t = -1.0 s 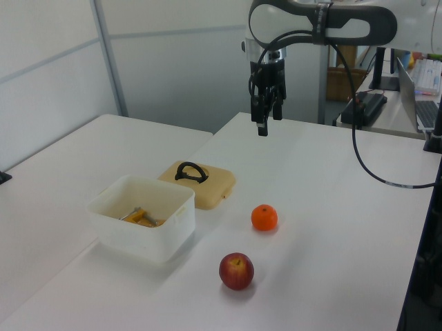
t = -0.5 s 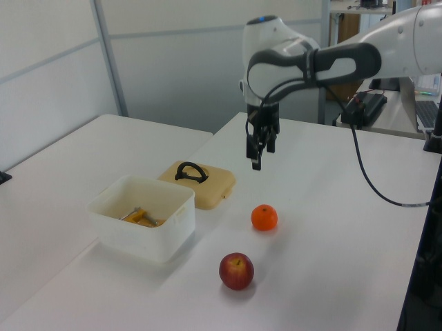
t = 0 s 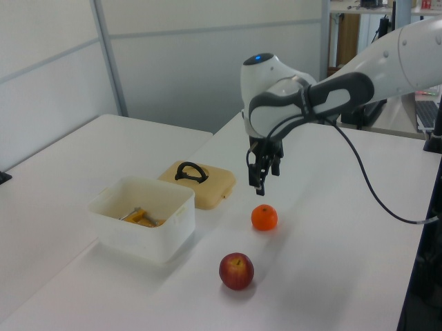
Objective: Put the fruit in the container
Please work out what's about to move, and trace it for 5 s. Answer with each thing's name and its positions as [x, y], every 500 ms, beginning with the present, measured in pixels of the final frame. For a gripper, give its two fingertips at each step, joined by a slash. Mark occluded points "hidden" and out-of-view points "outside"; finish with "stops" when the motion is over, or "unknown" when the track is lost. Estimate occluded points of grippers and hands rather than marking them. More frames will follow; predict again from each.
orange: [264, 217] [263, 215] [258, 209] [239, 175] [198, 171] [173, 194] [176, 217] stops
gripper: [275, 177]/[261, 195] [270, 199]/[255, 220] [266, 210]/[253, 228] [247, 170]/[229, 184] [208, 169]/[183, 176] [185, 189]/[158, 194] [189, 178]/[158, 188] [235, 171]/[212, 188] [235, 221]/[215, 244] [243, 251]/[224, 278] [245, 261]/[228, 286]

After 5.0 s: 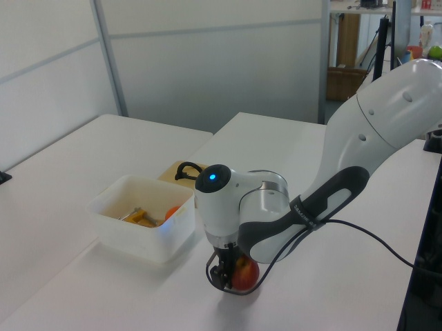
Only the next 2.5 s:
red apple: [242, 272] [214, 232] [182, 185] [153, 203] [127, 220] [124, 220]
gripper: [245, 261]/[228, 286] [219, 222]/[196, 240] [195, 181]/[166, 188] [181, 186]/[149, 188] [189, 175]/[157, 181] [234, 156]/[212, 173]

